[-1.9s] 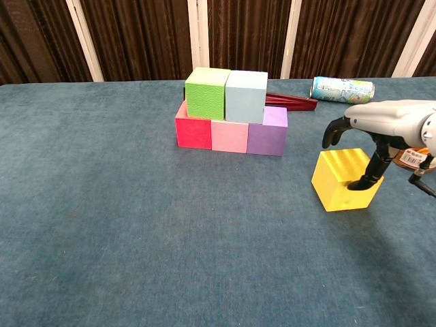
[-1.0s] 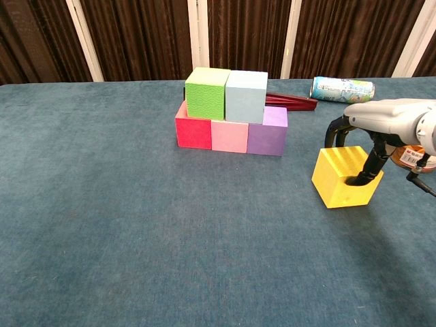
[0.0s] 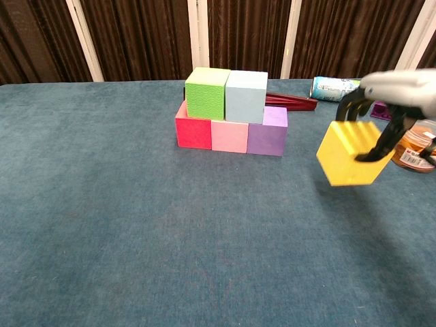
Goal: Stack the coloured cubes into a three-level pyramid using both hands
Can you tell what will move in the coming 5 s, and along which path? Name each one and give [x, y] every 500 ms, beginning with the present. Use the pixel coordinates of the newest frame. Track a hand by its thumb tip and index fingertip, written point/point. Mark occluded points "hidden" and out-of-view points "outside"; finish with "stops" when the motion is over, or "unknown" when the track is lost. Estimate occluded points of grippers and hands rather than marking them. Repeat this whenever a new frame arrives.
yellow cube: [354, 153] [391, 50] [340, 24] [274, 28] [263, 39] [249, 52] [232, 56] [224, 56] [224, 55] [228, 56] [229, 57]
right robot hand: [357, 158]/[339, 127] [394, 50]/[378, 18] [337, 18]/[332, 0] [264, 21]/[266, 0] [252, 32]/[256, 14] [237, 45]/[241, 28] [220, 49]/[225, 32] [211, 49]/[217, 32] [212, 49]/[218, 31] [216, 50]/[222, 32] [217, 51]/[223, 33]

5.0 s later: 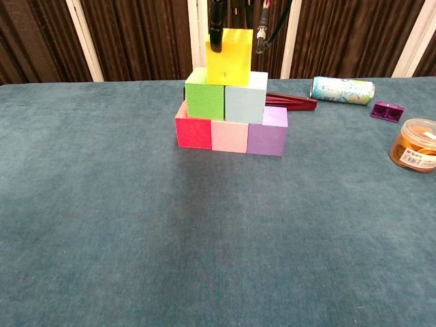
right robot hand: [217, 51]/[223, 33] [214, 52]/[220, 34] [217, 48]/[223, 31] [216, 47]/[223, 31] [217, 49]/[223, 32] [216, 56]/[220, 31] [214, 51]/[219, 19] [215, 30]/[221, 0] outside [251, 1]/[262, 0] [253, 9]/[265, 0]

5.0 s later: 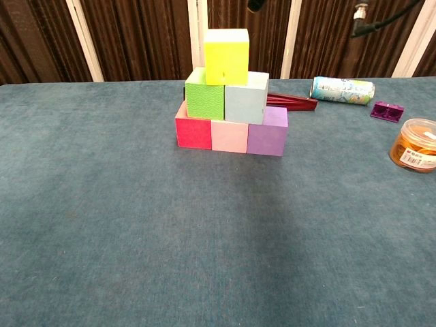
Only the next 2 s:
right robot hand: [253, 9]/[265, 0] [301, 24]/[315, 0] [379, 68]/[390, 2] outside outside

